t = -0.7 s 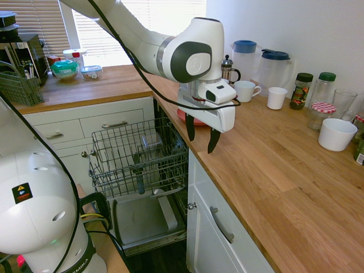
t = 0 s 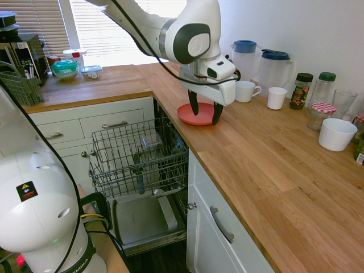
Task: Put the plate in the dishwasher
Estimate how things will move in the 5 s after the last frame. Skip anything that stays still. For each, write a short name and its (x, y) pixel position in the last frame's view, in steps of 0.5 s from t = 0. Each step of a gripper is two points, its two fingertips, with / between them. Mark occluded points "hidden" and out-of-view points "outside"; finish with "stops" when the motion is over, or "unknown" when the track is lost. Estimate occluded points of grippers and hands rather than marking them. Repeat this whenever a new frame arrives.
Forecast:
red plate: (199, 114) (199, 114) (199, 114) (199, 114) (199, 114) (199, 113) (198, 113) (198, 111) (188, 94) (177, 93) (166, 100)
gripper: (218, 126)/(201, 116) (220, 119)/(204, 109) (223, 124)/(208, 112) (224, 128)/(210, 116) (222, 129)/(209, 117) (219, 130)/(209, 120) (216, 127)/(213, 124) (219, 118)/(219, 118) (213, 91)/(213, 91) (189, 82)/(189, 82) (181, 81)/(181, 81)

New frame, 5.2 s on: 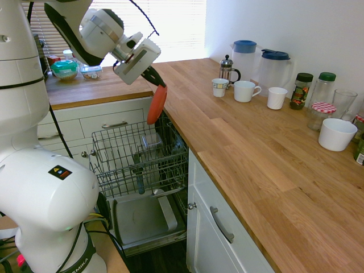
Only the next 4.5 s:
red plate: (157, 104) (138, 120) (130, 127) (128, 133) (127, 137) (127, 143) (127, 146) stops
gripper: (168, 86)/(168, 86) (142, 101)/(142, 101) (131, 111)/(131, 111) (129, 115)/(129, 115) (129, 119)/(129, 119) (127, 126)/(127, 126) (127, 130)/(127, 130) (127, 131)/(126, 131) (128, 124)/(122, 130) (125, 115)/(116, 122)

